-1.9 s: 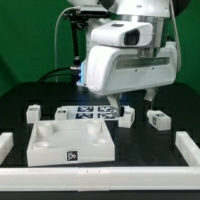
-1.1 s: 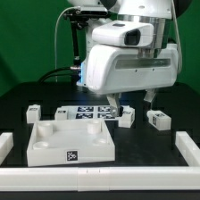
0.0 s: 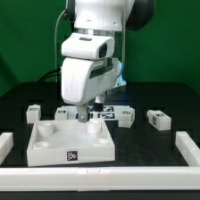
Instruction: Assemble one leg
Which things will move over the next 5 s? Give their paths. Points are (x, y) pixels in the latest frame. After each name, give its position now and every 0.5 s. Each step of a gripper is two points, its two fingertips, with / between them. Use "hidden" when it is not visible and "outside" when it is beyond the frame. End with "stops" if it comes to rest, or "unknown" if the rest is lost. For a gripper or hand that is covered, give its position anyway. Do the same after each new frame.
white square tabletop: (71, 142) (71, 142) (71, 142) (71, 142) (71, 142) (71, 142) (71, 143) (84, 145) (106, 147) (123, 149) (136, 151)
gripper: (85, 120)/(96, 112) (83, 124)/(81, 115) (85, 125)/(82, 115) (77, 127)/(75, 116) (80, 131)/(78, 120) (79, 126)/(79, 124) (79, 126)/(78, 125) (90, 128)/(90, 127) (120, 132)/(120, 131) (127, 134)/(126, 133) (141, 135)/(141, 134)

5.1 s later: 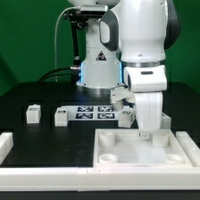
gripper: (144, 136)/(143, 135) (145, 137)/(144, 136) (147, 143)/(142, 131) (147, 143)/(142, 130) (143, 124)/(141, 115) (141, 118)/(145, 110) (135, 118)/(156, 111) (145, 116)/(171, 112) (146, 114)/(172, 109) (149, 113)/(174, 108) (146, 122)/(171, 117)

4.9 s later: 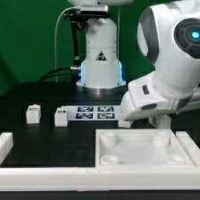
white table leg with tags: (159, 120) (160, 120) (160, 120) (160, 108) (162, 95) (160, 91) (157, 88) (162, 91) (177, 101) (177, 114) (174, 123)
gripper: (146, 121)/(171, 116) (149, 123)/(171, 119) (155, 122)/(166, 120) (155, 117)/(166, 114) (156, 90)/(168, 88) (156, 95)/(168, 93) (150, 87)/(163, 86) (159, 89)/(172, 88) (176, 103)/(189, 101) (175, 105)/(189, 104) (166, 123)/(181, 122)

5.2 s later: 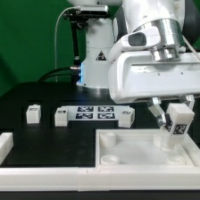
white table leg with tags: (176, 126) (183, 130) (183, 133) (183, 135) (183, 137) (183, 137) (183, 137) (183, 137) (183, 137) stops
gripper: (168, 124)/(183, 123) (174, 126)/(188, 125) (177, 136)/(191, 134) (173, 138)/(192, 136) (167, 139)/(198, 135) (168, 140)/(198, 136) (168, 134)/(198, 128) (164, 128)/(196, 120) (166, 128)/(198, 120) (166, 130)/(197, 123) (174, 129)/(189, 125)

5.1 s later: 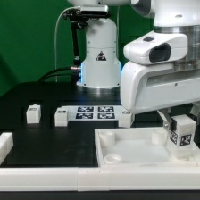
gripper: (174, 129)/(189, 125) (172, 128)/(190, 127) (177, 125)/(191, 130) (174, 124)/(197, 132) (167, 129)/outside (168, 135)/outside (174, 134)/(195, 130) (175, 133)/(193, 133) (179, 131)/(195, 136) (179, 130)/(198, 138) (170, 132)/outside

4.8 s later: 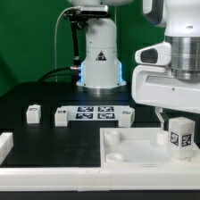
gripper: (171, 131)/outside (172, 134)/outside (166, 138)/(198, 130) (175, 136)/(189, 132) (175, 133)/(193, 134) (177, 132)/(194, 136) (177, 131)/(194, 138) (165, 131)/outside (162, 137)/(194, 131) (169, 136)/(185, 132) (170, 135)/(186, 134)

